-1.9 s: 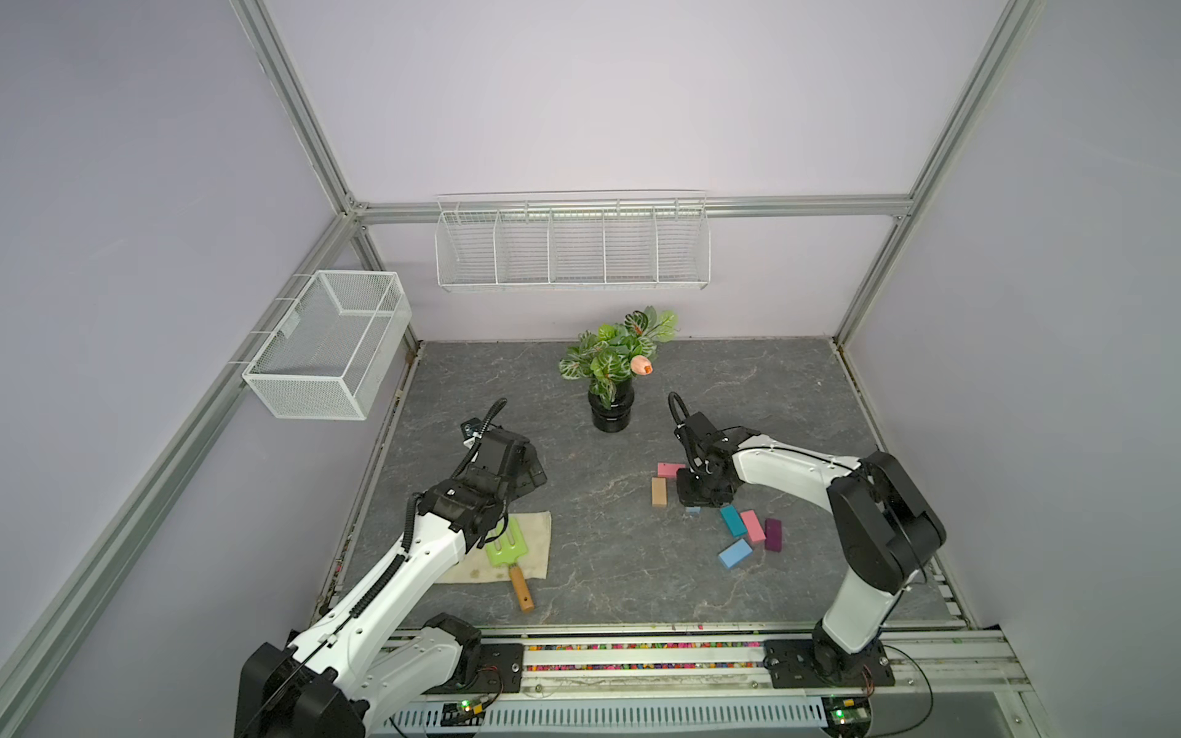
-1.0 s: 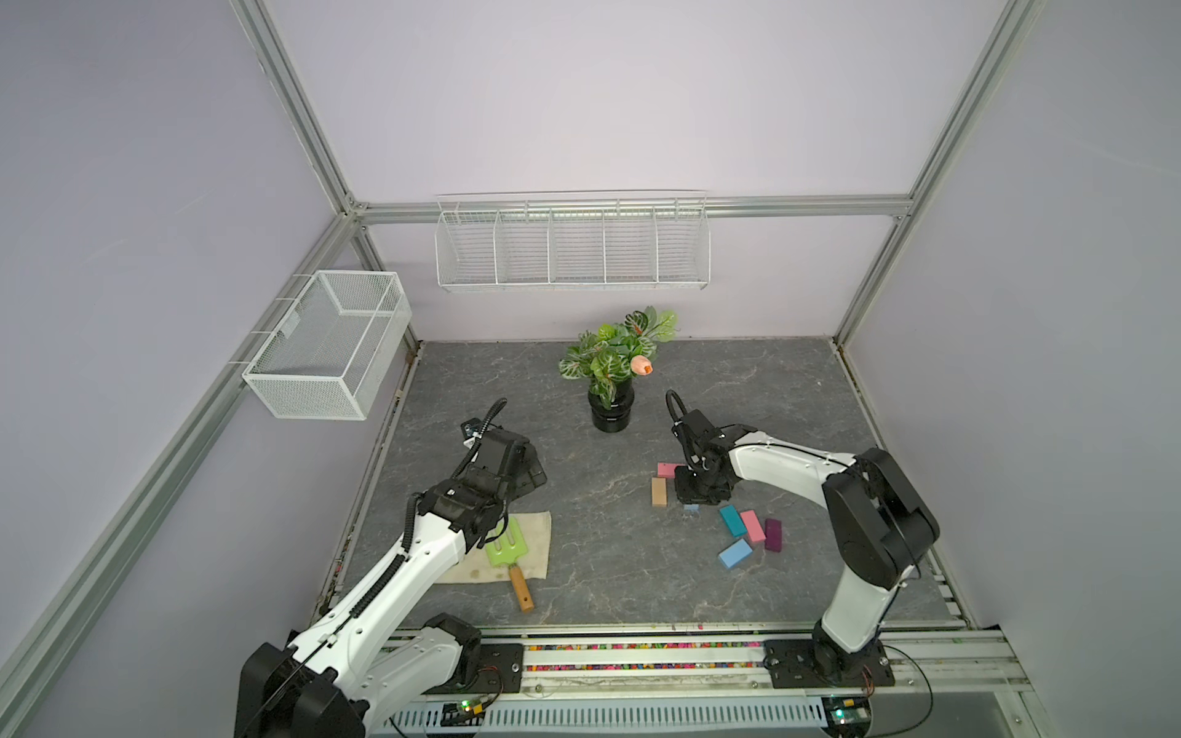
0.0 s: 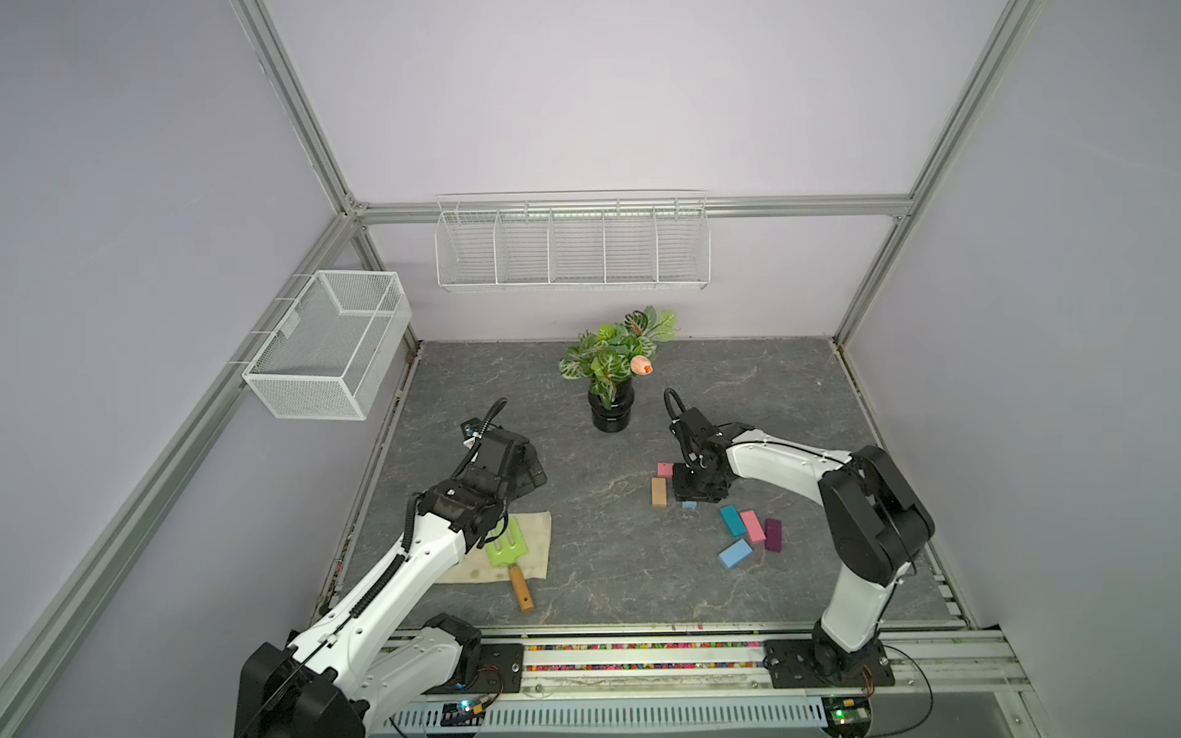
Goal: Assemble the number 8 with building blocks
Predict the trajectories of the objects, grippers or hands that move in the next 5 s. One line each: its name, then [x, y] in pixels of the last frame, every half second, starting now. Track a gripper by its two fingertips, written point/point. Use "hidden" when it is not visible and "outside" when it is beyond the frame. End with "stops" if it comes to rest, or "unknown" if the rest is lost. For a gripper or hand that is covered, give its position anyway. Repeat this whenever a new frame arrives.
robot's left gripper: [484, 482]/[531, 461] [484, 482]/[531, 461] [486, 483]/[533, 462] [505, 490]/[552, 473] stops
robot's right gripper: [677, 496]/[695, 497] [673, 491]/[699, 492] [700, 491]/[729, 493] [728, 529]/[752, 531] [722, 521]/[743, 521] [718, 517]/[739, 518] [686, 490]/[708, 491] [675, 492]/[696, 492] [685, 493]/[690, 493] [700, 504]/[726, 503] [678, 495]/[702, 495]

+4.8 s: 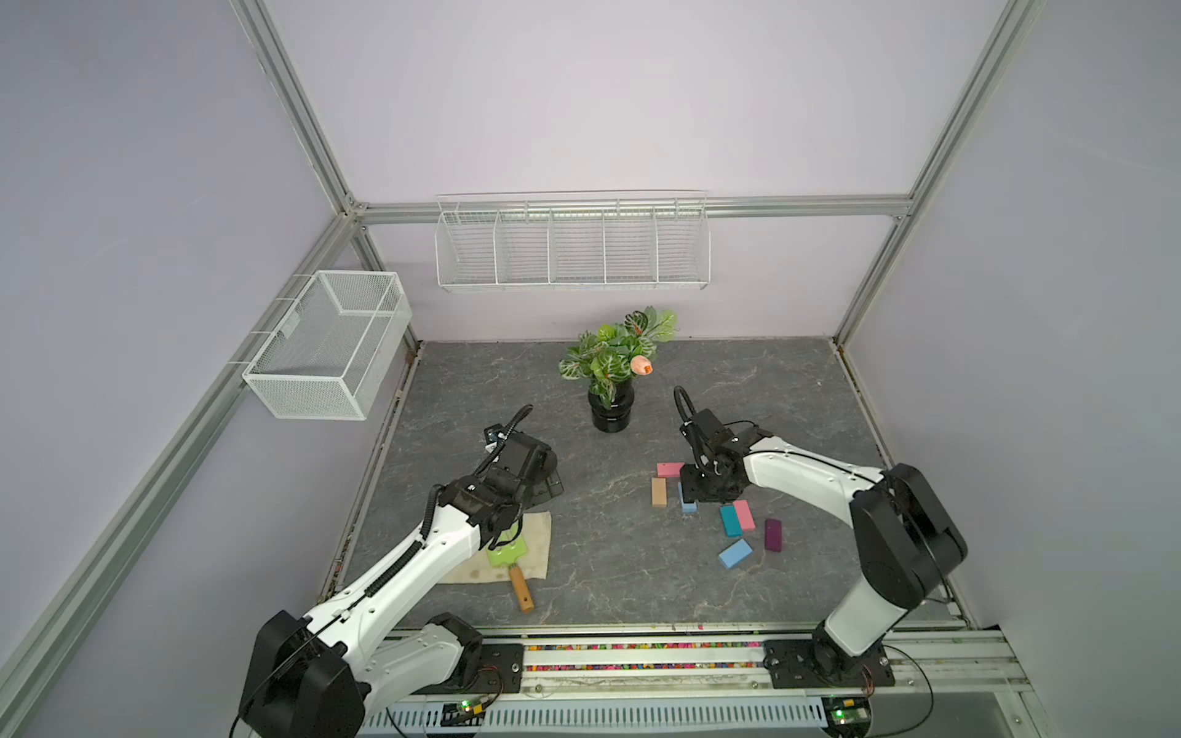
light blue block: [688, 496] [690, 498] [693, 510] [693, 526] [688, 544] [688, 549] [688, 545] hidden hidden hidden hidden
robot's right gripper: [683, 495]/[707, 494] [679, 499]/[698, 499] [698, 511]/[710, 510] [684, 544]/[695, 540] [677, 558]/[709, 542] [683, 564]/[717, 548] [697, 563]/[727, 548] [693, 547]/[715, 536] [681, 536]/[698, 528] [676, 531]/[693, 524] [675, 526]/[692, 519]

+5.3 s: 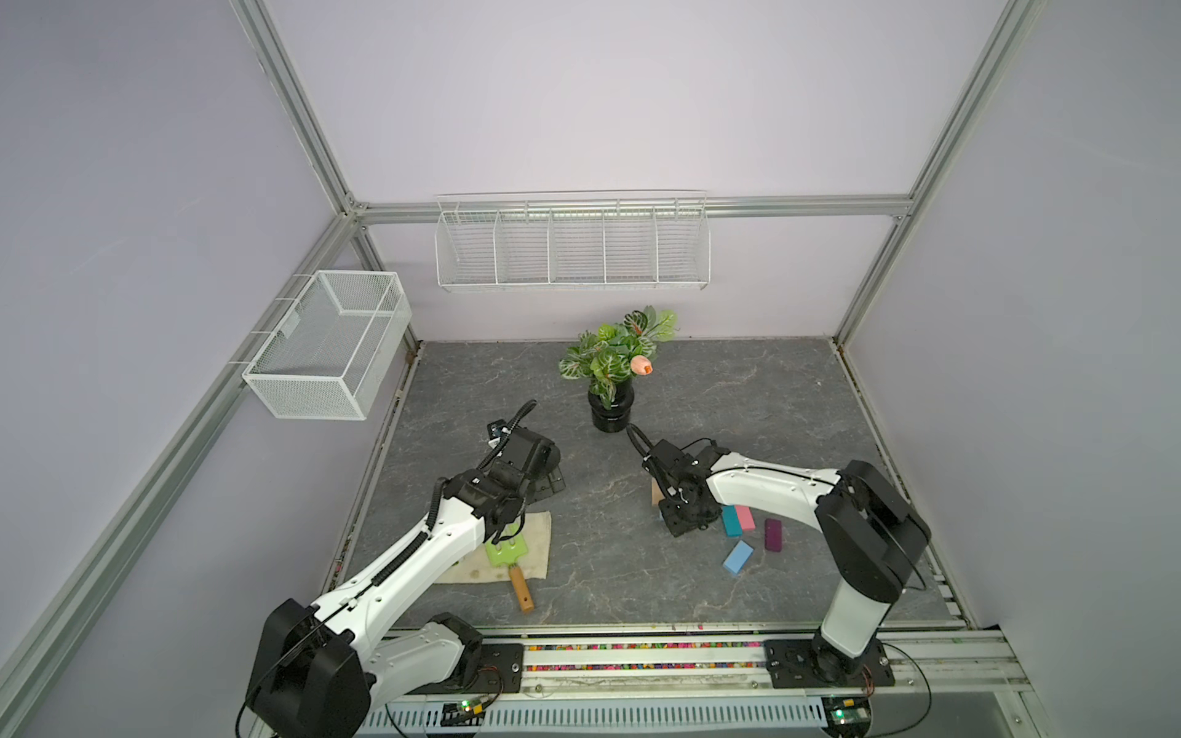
robot's right gripper: [675, 526]/[694, 518] [679, 508]/[710, 497] [717, 522]/[745, 518] [712, 524]/[738, 521] [715, 526]/[740, 524] [720, 521]/[728, 520] [694, 527]/[706, 528] [659, 541]/[672, 542] [653, 546]/[666, 548] stops

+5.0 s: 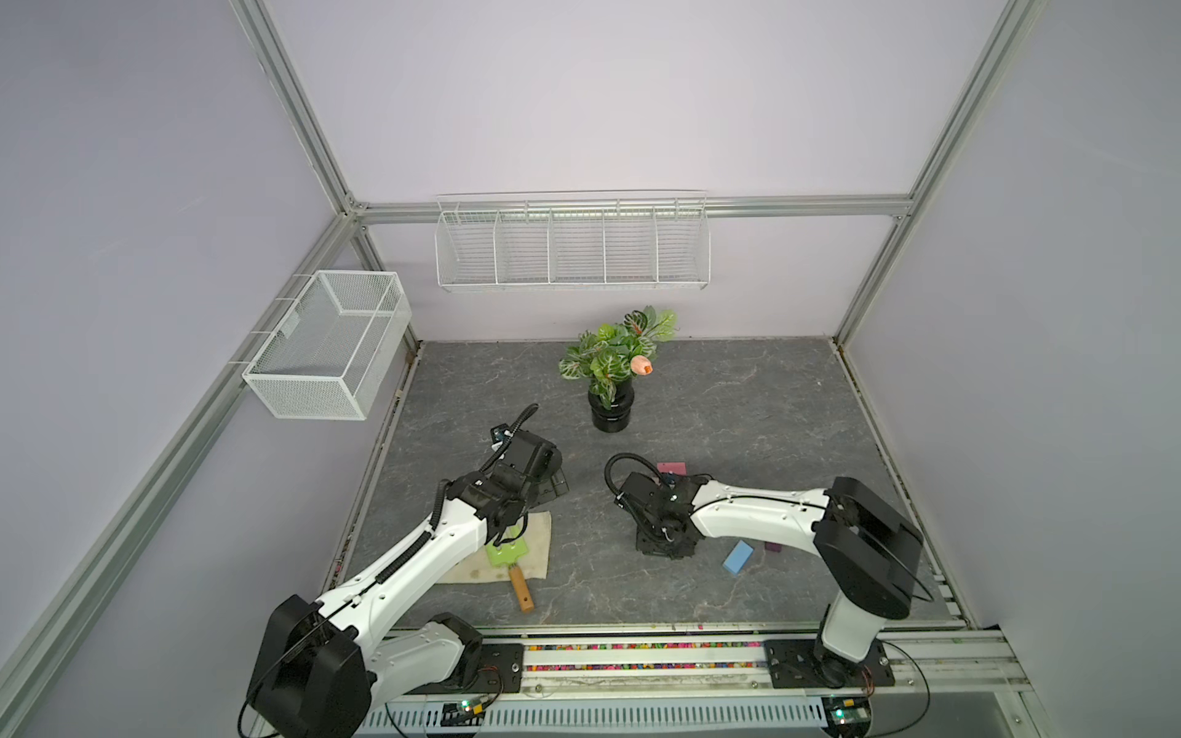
robot's left gripper: [509, 491]/[555, 474] [510, 491]/[557, 474] [511, 491]/[557, 474] [512, 491]/[558, 474] [512, 490]/[558, 473] [512, 490]/[558, 473] [508, 483]/[555, 466] [491, 438]/[543, 426] [463, 390]/[509, 379] [460, 368]/[507, 354] [438, 411]/[487, 387]
robot's right gripper: [651, 545]/[664, 547] [651, 545]/[664, 547] [652, 544]/[665, 545] [652, 542]/[665, 543] [651, 542]/[665, 543] [643, 538]/[669, 540] [639, 530]/[679, 531] [642, 517]/[688, 515] [664, 503]/[714, 502] [704, 494]/[746, 499] [735, 516]/[776, 526]

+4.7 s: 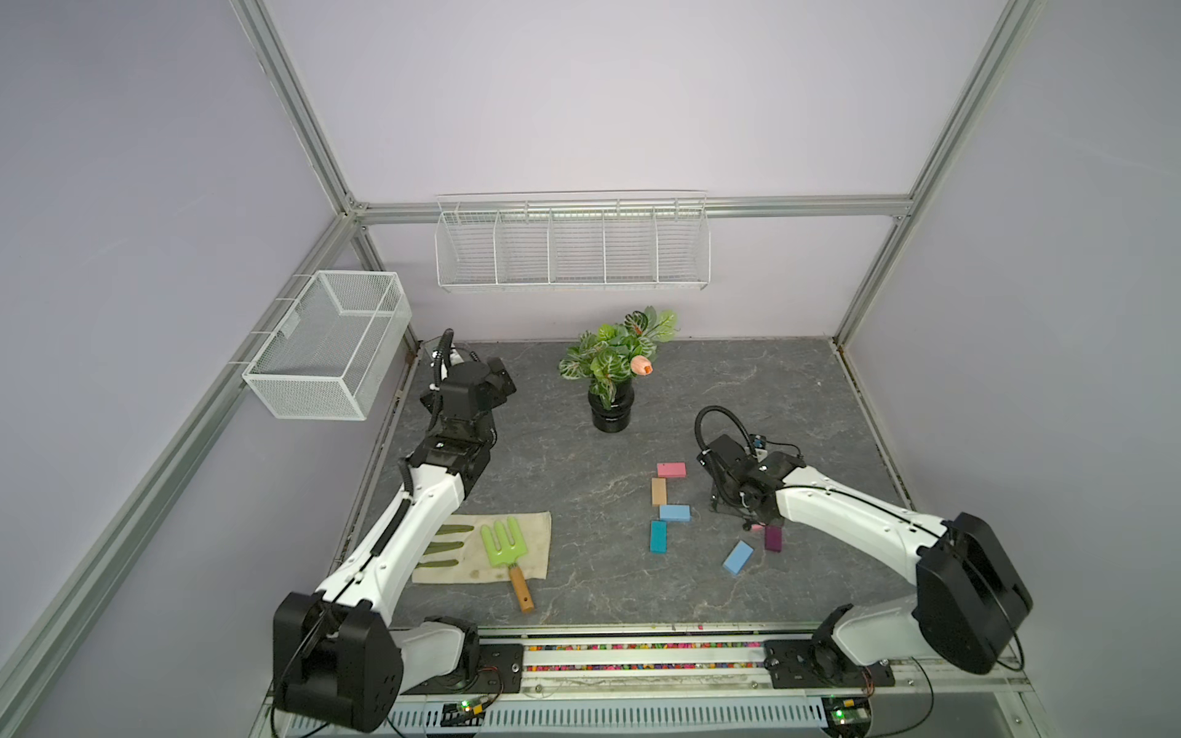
robot's left gripper: [443, 382]/[491, 360] [441, 422]/[490, 398] [449, 428]/[498, 405] [456, 431]/[504, 409] [459, 432]/[508, 410] stops
robot's right gripper: [724, 498]/[766, 507] [733, 517]/[771, 525] [732, 512]/[767, 517] [735, 509]/[758, 511] [737, 506]/[742, 507] [733, 510]/[753, 513] [732, 513]/[751, 516] [697, 502]/[715, 505] [721, 497]/[741, 500] [734, 507]/[754, 513] [730, 509]/[749, 516]

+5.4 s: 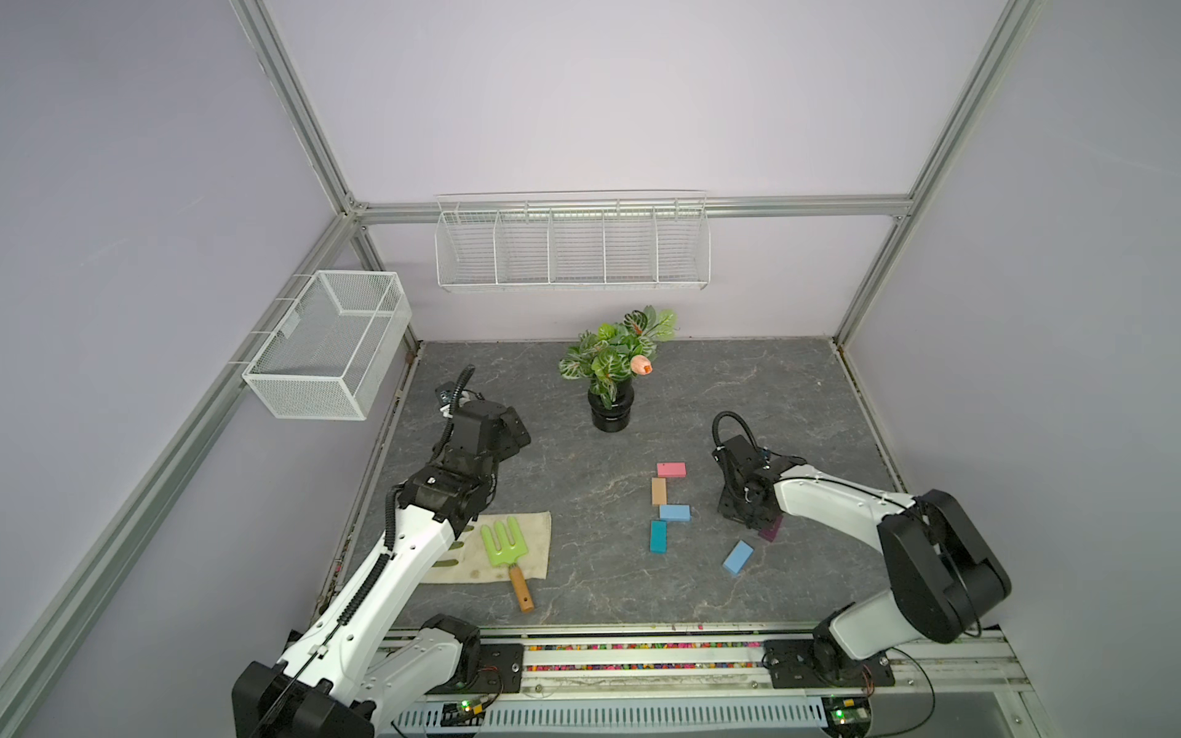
robot's right gripper: [733, 511]/[745, 516] [722, 492]/[734, 494] [701, 497]/[713, 498] [693, 495]/[705, 495] [688, 498]/[700, 498] [688, 498]/[699, 498] [685, 499]/[697, 499] [680, 500]/[697, 500] [683, 497]/[701, 497] [700, 497]/[727, 501] [735, 543]/[772, 559]

